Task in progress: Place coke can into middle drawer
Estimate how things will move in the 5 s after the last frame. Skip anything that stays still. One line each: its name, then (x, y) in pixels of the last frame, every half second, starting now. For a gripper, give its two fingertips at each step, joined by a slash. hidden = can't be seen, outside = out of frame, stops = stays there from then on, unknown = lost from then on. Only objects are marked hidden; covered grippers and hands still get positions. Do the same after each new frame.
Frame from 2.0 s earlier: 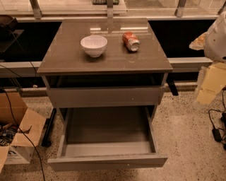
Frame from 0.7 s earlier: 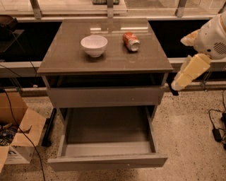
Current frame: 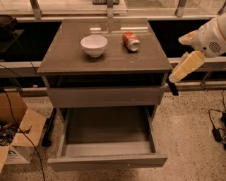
red coke can: (131, 41) (131, 41) (131, 41) (131, 41) (131, 41) (131, 41) (131, 41) (130, 41) (130, 41) (129, 39) (129, 34)
robot gripper: (171, 79)/(179, 40) (158, 75)/(172, 40) (145, 69)/(164, 39) (134, 63)/(155, 37) (126, 59)/(147, 36) (124, 56)/(142, 36) (121, 54)/(139, 36) (122, 52)/(136, 36) (123, 50)/(134, 37) (124, 46)/(132, 35) (126, 39)/(132, 29)

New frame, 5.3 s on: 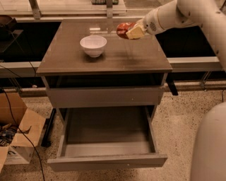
red coke can: (129, 31) (127, 29) (124, 39) (120, 59) (115, 84) (112, 97) (113, 104) (112, 106) (111, 109) (112, 118) (113, 128)
robot gripper: (127, 35)/(132, 25) (128, 34)/(133, 21) (127, 46)/(131, 30) (125, 66)/(127, 48) (122, 91)/(122, 73) (118, 103)/(119, 87) (116, 107)/(120, 95) (115, 110)/(118, 98) (113, 113)/(117, 101) (114, 122)/(118, 111) (115, 131)/(119, 121)

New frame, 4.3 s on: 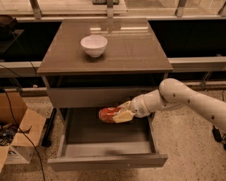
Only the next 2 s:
red coke can: (111, 115) (113, 125) (115, 130) (119, 133) (122, 136)
robot gripper: (113, 119)/(117, 107) (115, 128)/(119, 118) (117, 133)/(121, 123) (121, 136)/(125, 127) (124, 139)/(128, 131)

